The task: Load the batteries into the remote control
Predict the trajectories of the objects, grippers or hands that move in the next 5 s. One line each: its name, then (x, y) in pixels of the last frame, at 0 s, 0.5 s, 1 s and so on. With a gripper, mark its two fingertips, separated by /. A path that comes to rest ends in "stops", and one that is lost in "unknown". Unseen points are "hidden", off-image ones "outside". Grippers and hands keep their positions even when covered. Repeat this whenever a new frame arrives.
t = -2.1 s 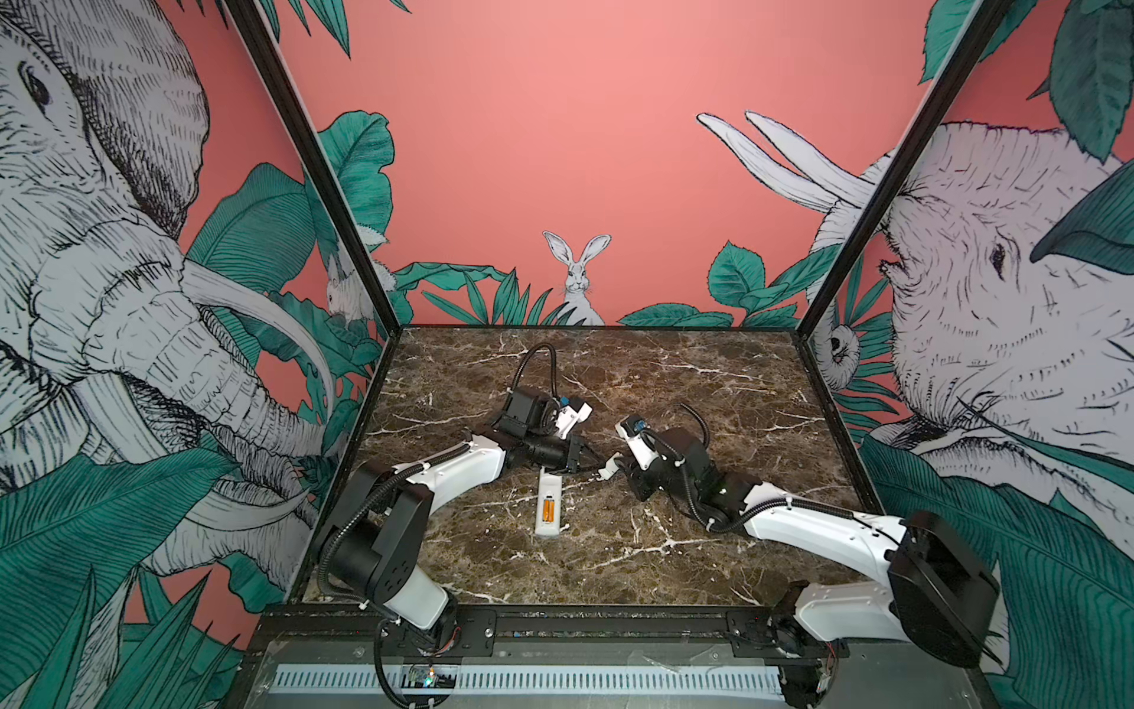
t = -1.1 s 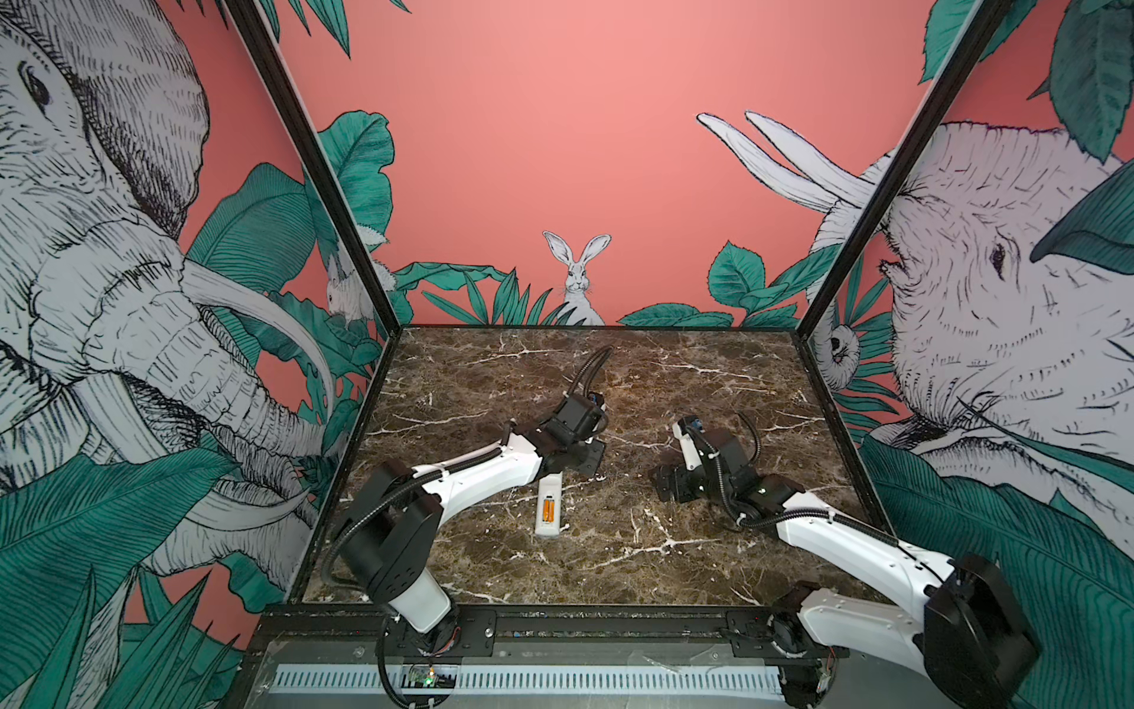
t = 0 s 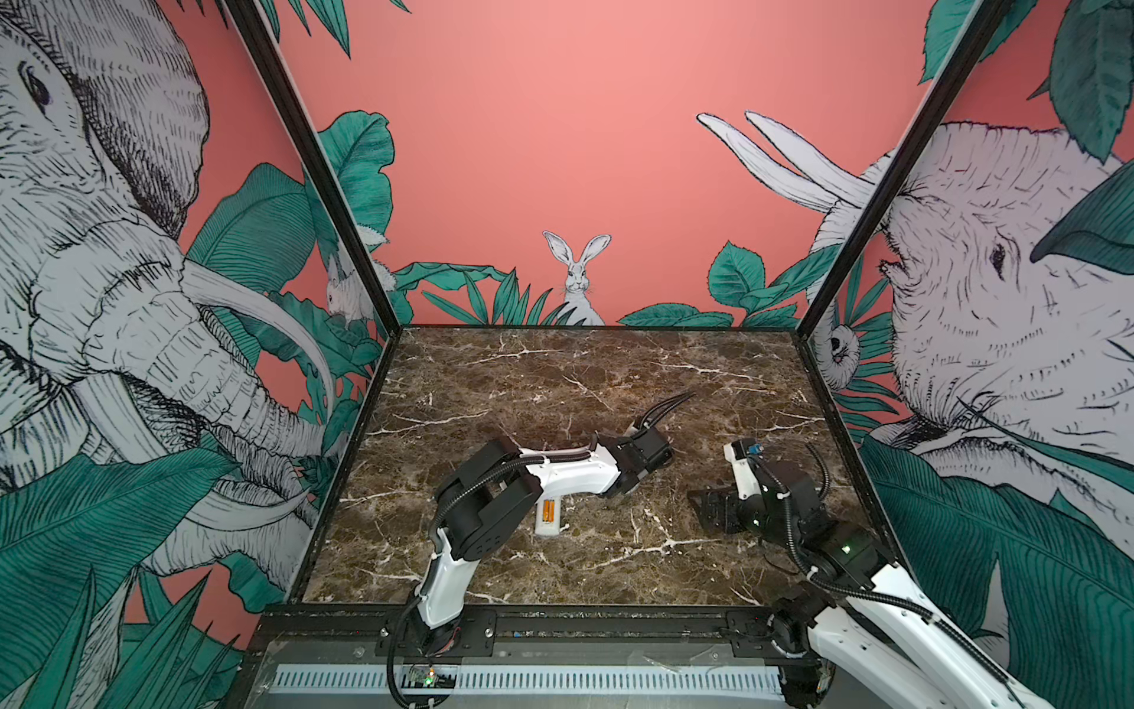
left gripper: (634, 471)/(638, 464) (636, 473)/(640, 460) (611, 471)/(615, 454) (567, 468)/(572, 448) (546, 475)/(547, 454) (544, 478)/(546, 457) (552, 488)/(553, 473) (558, 507)/(558, 495) (574, 516)/(578, 503) (579, 512)/(580, 499) (555, 510)/(556, 493)
right gripper: (696, 516)/(693, 495) (696, 515)/(693, 493) (672, 506)/(670, 487) (631, 493)/(633, 477) (594, 468)/(595, 448) (579, 469)/(580, 452) (595, 483)/(591, 465) (602, 486)/(597, 468) (611, 489)/(602, 470) stops

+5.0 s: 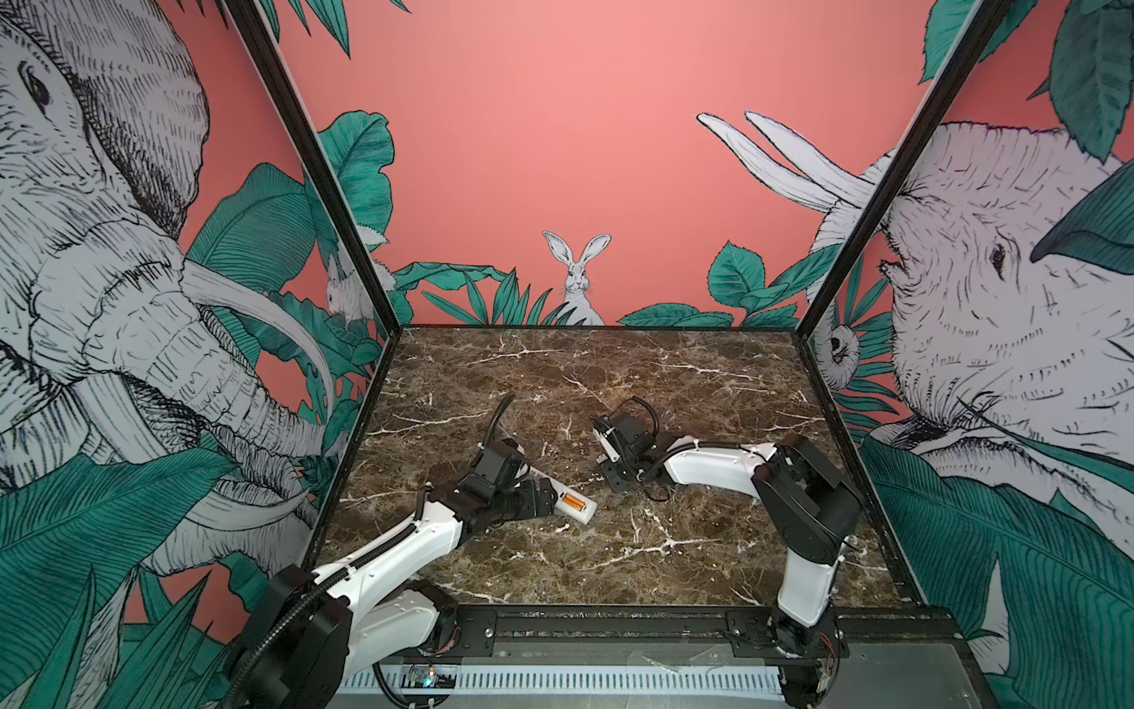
small white battery cover: (608, 464) (608, 464) (606, 466) (602, 468) (602, 470) hidden hidden hidden hidden (574, 503) (574, 504)
left gripper: (555, 510)/(556, 493) (537, 500)/(539, 479) stops
right gripper: (613, 486)/(604, 470) (611, 483)/(602, 468) (614, 489)/(604, 473) (615, 495)/(604, 477) (613, 495)/(603, 478) (607, 490)/(597, 474) (604, 487)/(595, 473) (601, 493)/(594, 479) (593, 502)/(585, 487) (584, 510)/(576, 496) (581, 514)/(572, 500)

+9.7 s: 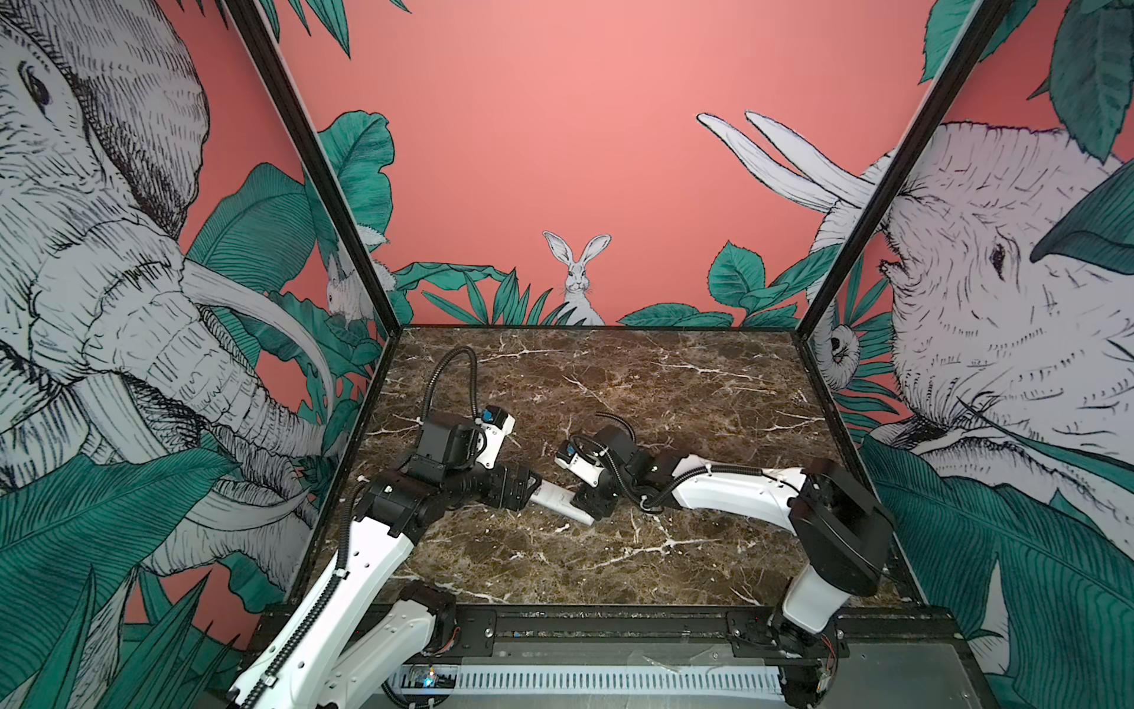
white remote control: (556, 498) (556, 498) (556, 498) (556, 498) (555, 497) (554, 495) (565, 479) (594, 443) (617, 420) stops
small white battery cover: (576, 509) (576, 509) (575, 508) (574, 507) (574, 507) hidden hidden (606, 464) (629, 447) hidden hidden
left gripper: (528, 500)/(540, 479) (528, 500)/(540, 479) (528, 500)/(539, 479) (528, 500)/(539, 479) (527, 500)/(539, 479) (525, 500)/(538, 479) (532, 487)/(546, 463) (552, 457)/(570, 427) (575, 441)/(600, 412) (589, 428)/(610, 407) (598, 417)/(612, 401)
right gripper: (587, 514)/(576, 500) (581, 514)/(571, 500) (587, 519)/(576, 505) (589, 523)/(582, 507) (575, 521)/(581, 502) (565, 517)/(577, 498) (572, 499)/(585, 484) (598, 466)/(612, 456) (623, 449)/(625, 437) (620, 443)/(618, 432) (617, 444)/(616, 433)

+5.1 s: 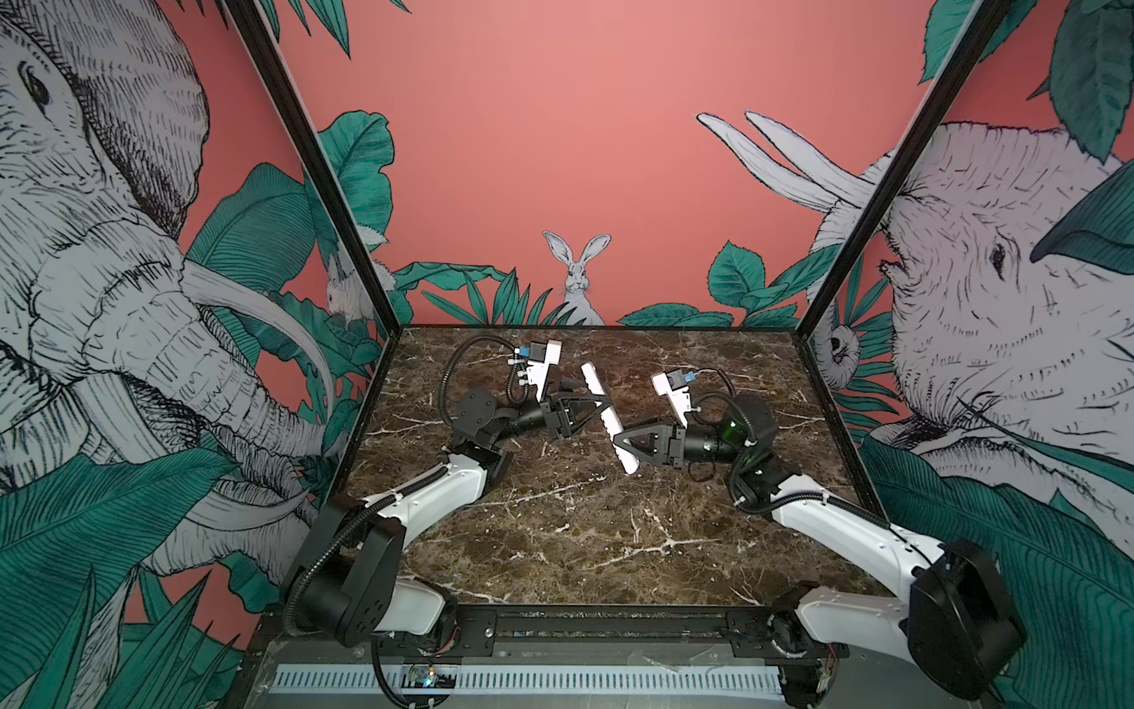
white remote control: (610, 418) (610, 420) (592, 429) (568, 450) (555, 465) stops
left gripper: (599, 415)/(611, 401) (599, 416)/(608, 404) (592, 424)/(599, 411) (565, 438)/(581, 429) (549, 448)/(571, 445) (544, 452)/(568, 454) (545, 452)/(571, 454) (540, 438)/(571, 441) (496, 430)/(520, 431) (470, 446)/(496, 446) (470, 445)/(498, 445)
right gripper: (617, 445)/(615, 434) (615, 446)/(613, 436) (617, 464)/(618, 448) (622, 482)/(622, 467) (621, 504)/(617, 490) (622, 520)/(613, 506) (630, 522)/(621, 506) (634, 514)/(626, 498) (671, 482)/(665, 463) (696, 471)/(693, 453) (713, 463)/(711, 445)

